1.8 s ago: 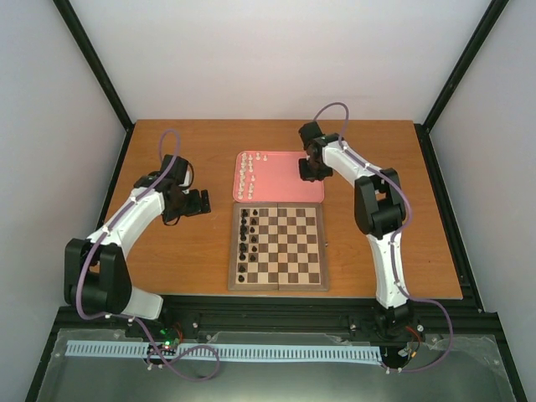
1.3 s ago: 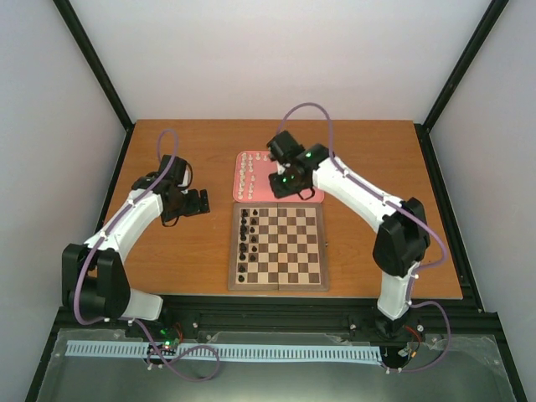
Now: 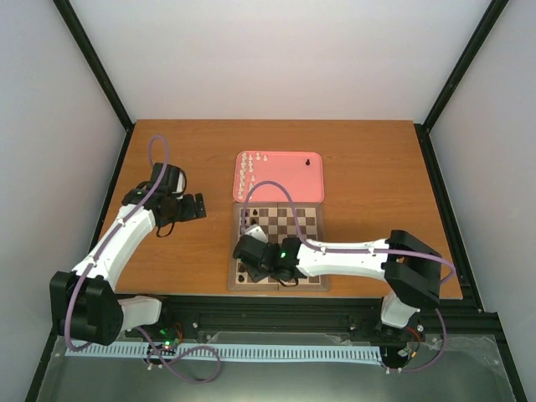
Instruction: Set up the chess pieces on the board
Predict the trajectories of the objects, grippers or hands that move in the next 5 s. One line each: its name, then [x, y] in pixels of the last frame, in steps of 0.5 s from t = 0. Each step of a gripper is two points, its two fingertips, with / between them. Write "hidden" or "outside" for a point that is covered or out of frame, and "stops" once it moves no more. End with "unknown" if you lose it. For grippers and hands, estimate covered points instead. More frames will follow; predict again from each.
robot's right gripper: [256, 260]/[258, 259] [257, 267]/[260, 265] [253, 267]/[256, 266] [249, 265]/[252, 263] [251, 266]/[255, 264] [251, 266]/[258, 261] [261, 226]/[272, 222] [295, 163]/[302, 162] [299, 158]/[305, 158] [303, 158]/[310, 158] [305, 156]/[311, 156]

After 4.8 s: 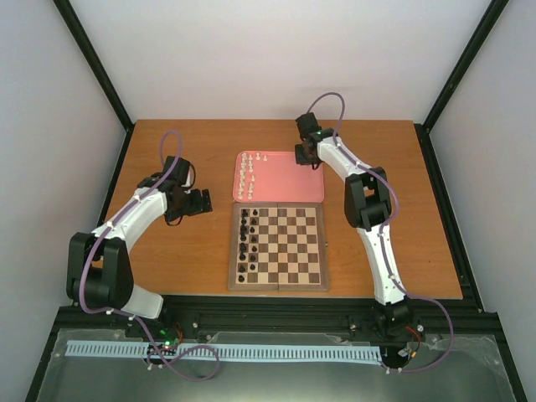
robot's right gripper: [304, 160]/[311, 159] [304, 158]/[310, 157] [306, 160]/[309, 159] [307, 160]/[308, 160] [294, 167]/[296, 167] [268, 253]/[269, 252] [251, 272]/[252, 271] stops

